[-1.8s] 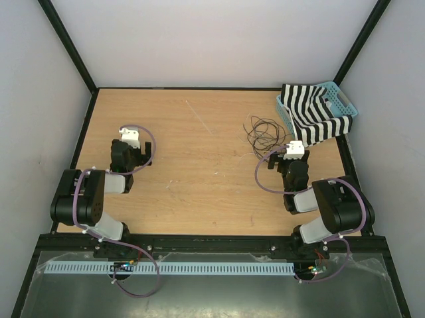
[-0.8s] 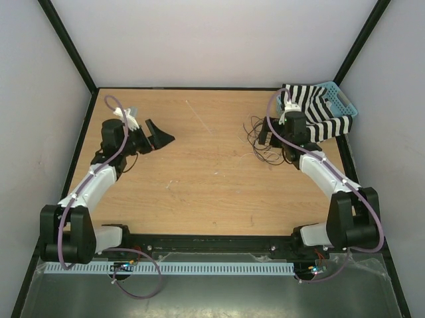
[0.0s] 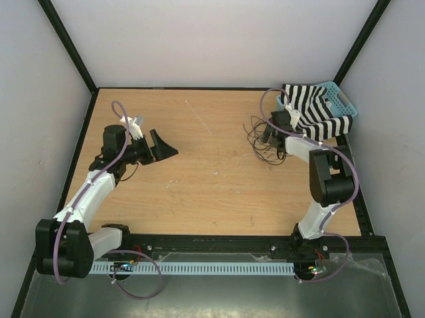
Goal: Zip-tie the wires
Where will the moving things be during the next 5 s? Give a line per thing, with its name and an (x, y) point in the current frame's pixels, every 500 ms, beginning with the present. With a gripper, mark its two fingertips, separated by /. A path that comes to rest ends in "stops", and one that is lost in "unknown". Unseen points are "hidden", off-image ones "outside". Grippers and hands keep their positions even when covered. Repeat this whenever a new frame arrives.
thin purple wire: (266, 136) (266, 134) (267, 133) (267, 133) (267, 132) (268, 129) (266, 110) (264, 85) (261, 85) (261, 93) (263, 96)
dark grey wire: (264, 134) (264, 134) (264, 134) (264, 134) (264, 135) (264, 135) (259, 134) (252, 130) (247, 133) (248, 137) (247, 139)
robot's left gripper: (163, 155)/(177, 151) (163, 156)/(177, 152) (164, 157)/(178, 153) (164, 158)/(178, 154) (166, 158)/(178, 155) (163, 120)/(176, 120) (168, 92)/(180, 93) (173, 93)/(184, 95) (204, 106)/(216, 112) (228, 115)/(241, 126) (246, 123)/(248, 126)
robot's right gripper: (269, 140)/(288, 146) (271, 130)/(287, 137) (272, 133)/(289, 140) (277, 129)/(292, 135) (285, 134)/(285, 134) (280, 115)/(280, 115) (281, 50)/(281, 50) outside (275, 13)/(275, 13) (281, 22)/(281, 22) (285, 28)/(285, 28)

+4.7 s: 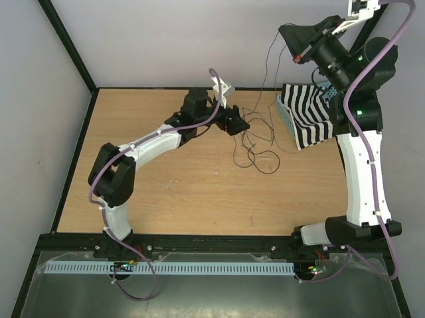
thin purple wire: (263, 94) (264, 97) (261, 95) (289, 110) (307, 117) (272, 100) (263, 111) (266, 110) (261, 112) (256, 113) (254, 116)
dark grey wire: (248, 138) (246, 139) (228, 145) (219, 146) (214, 147) stops
robot's left gripper: (237, 115)/(249, 126) (244, 127)/(246, 128) (207, 137)/(209, 137) (186, 128)/(188, 128) (172, 120)/(173, 120) (174, 107)/(182, 107) (177, 140)/(187, 136) (196, 157)/(208, 157) (203, 145)/(218, 148) (221, 154)/(233, 160) (229, 143)/(242, 152)
robot's right gripper: (284, 26)/(284, 26) (287, 28)/(287, 28) (302, 46)/(302, 46) (329, 53)/(329, 53) (341, 59)/(341, 59) (292, 49)/(292, 49) (278, 45)/(278, 45) (278, 50)/(278, 50) (271, 59)/(271, 59) (268, 61)/(268, 61) (268, 61)/(268, 61)

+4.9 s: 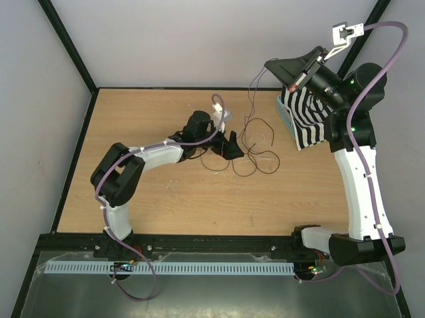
thin purple wire: (252, 115) (261, 118) (257, 118) (271, 130) (270, 147) (245, 171) (243, 177) (242, 178) stops
robot's left gripper: (230, 145)/(243, 154) (227, 143)/(240, 152) (233, 155)/(236, 158) (223, 152)/(223, 152) (225, 155)/(226, 156) (182, 177)/(182, 177) (175, 187)/(175, 187) (171, 189)/(172, 189) (171, 189)/(171, 189) (167, 186)/(168, 186) (167, 185)/(167, 185)
robot's right gripper: (268, 61)/(268, 61) (269, 60)/(269, 60) (272, 60)/(272, 60) (290, 72)/(290, 72) (321, 101)/(321, 101) (260, 164)/(271, 165) (271, 147)/(290, 151) (273, 153)/(290, 157) (273, 167)/(286, 171) (278, 164)/(283, 166) (276, 162)/(281, 164)

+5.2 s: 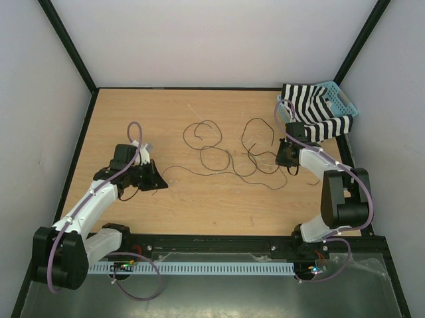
thin purple wire: (239, 176) (234, 173) (233, 178) (234, 182) (232, 182) (234, 182) stops
thin white wire: (254, 147) (254, 147) (254, 147) (254, 147) (254, 147) (254, 147) (254, 147) (254, 147) (251, 138) (248, 116) (257, 102)
black wire: (261, 147) (261, 147) (261, 147) (261, 147) (261, 147) (261, 147) (261, 147) (261, 147) (260, 144) (259, 139) (258, 138)
robot's left gripper: (167, 185)/(167, 185) (151, 181)/(151, 180) (151, 185)/(151, 185) (150, 191)/(150, 190) (139, 185)/(140, 185) (133, 189)/(135, 187) (126, 191)/(139, 177) (109, 148)/(127, 135) (117, 121)/(130, 110) (144, 103)/(156, 102) (172, 129)/(186, 134)
robot's right gripper: (278, 163)/(279, 163) (308, 164)/(308, 164) (314, 169)/(316, 170) (297, 147)/(312, 155) (259, 139)/(274, 144) (238, 102)/(252, 106) (235, 116)/(248, 118) (241, 120)/(243, 120) (240, 108)/(240, 108) (251, 20)/(251, 20) (251, 7)/(251, 7)

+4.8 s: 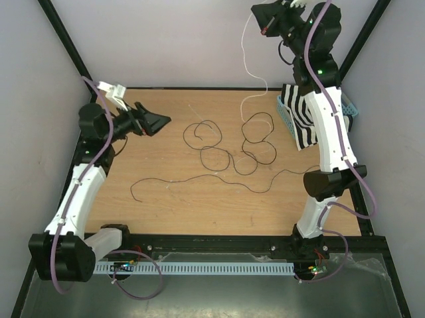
thin white wire: (254, 103) (260, 101) (280, 106) (280, 104) (284, 105) (287, 107) (267, 107) (240, 107) (210, 108) (172, 140) (174, 155)
robot's left gripper: (156, 115)/(170, 118) (189, 141)/(203, 146) (224, 146)/(237, 154) (253, 152)/(264, 161) (267, 142)/(277, 150) (281, 147)/(285, 150) (267, 118)/(267, 118) (245, 60)/(245, 60) (180, 100)/(180, 100) (135, 132)/(136, 132) (120, 150)/(121, 150)
robot's right gripper: (254, 7)/(254, 7) (257, 7)/(257, 7) (316, 1)/(316, 1) (320, 20)/(320, 20) (330, 29)/(330, 29) (335, 34)/(335, 34) (327, 53)/(327, 53) (320, 61)/(320, 61) (297, 61)/(297, 61) (235, 103)/(235, 103) (248, 125)/(248, 125)

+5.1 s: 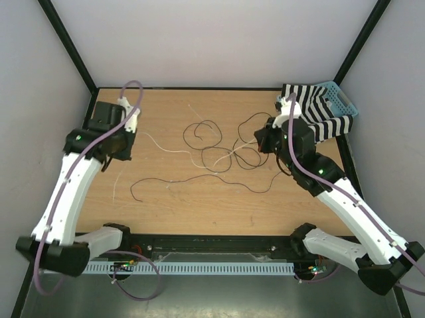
thin white wire: (178, 157) (199, 169) (207, 177) (213, 184) (206, 185) stops
robot's left gripper: (128, 154)/(129, 154) (157, 170)/(157, 170) (171, 179)/(171, 180) (179, 187)/(179, 187) (176, 184)/(180, 187) (165, 147)/(186, 156) (144, 124)/(168, 130) (147, 139)/(169, 146) (146, 144)/(167, 151) (143, 148)/(164, 155) (142, 148)/(164, 155)
robot's right gripper: (257, 132)/(257, 132) (297, 141)/(297, 141) (315, 156)/(315, 156) (318, 177)/(318, 177) (310, 172)/(320, 177) (302, 146)/(319, 154) (247, 127)/(263, 129) (200, 124)/(214, 122) (196, 140)/(207, 138) (195, 135)/(196, 135) (196, 133)/(199, 132)

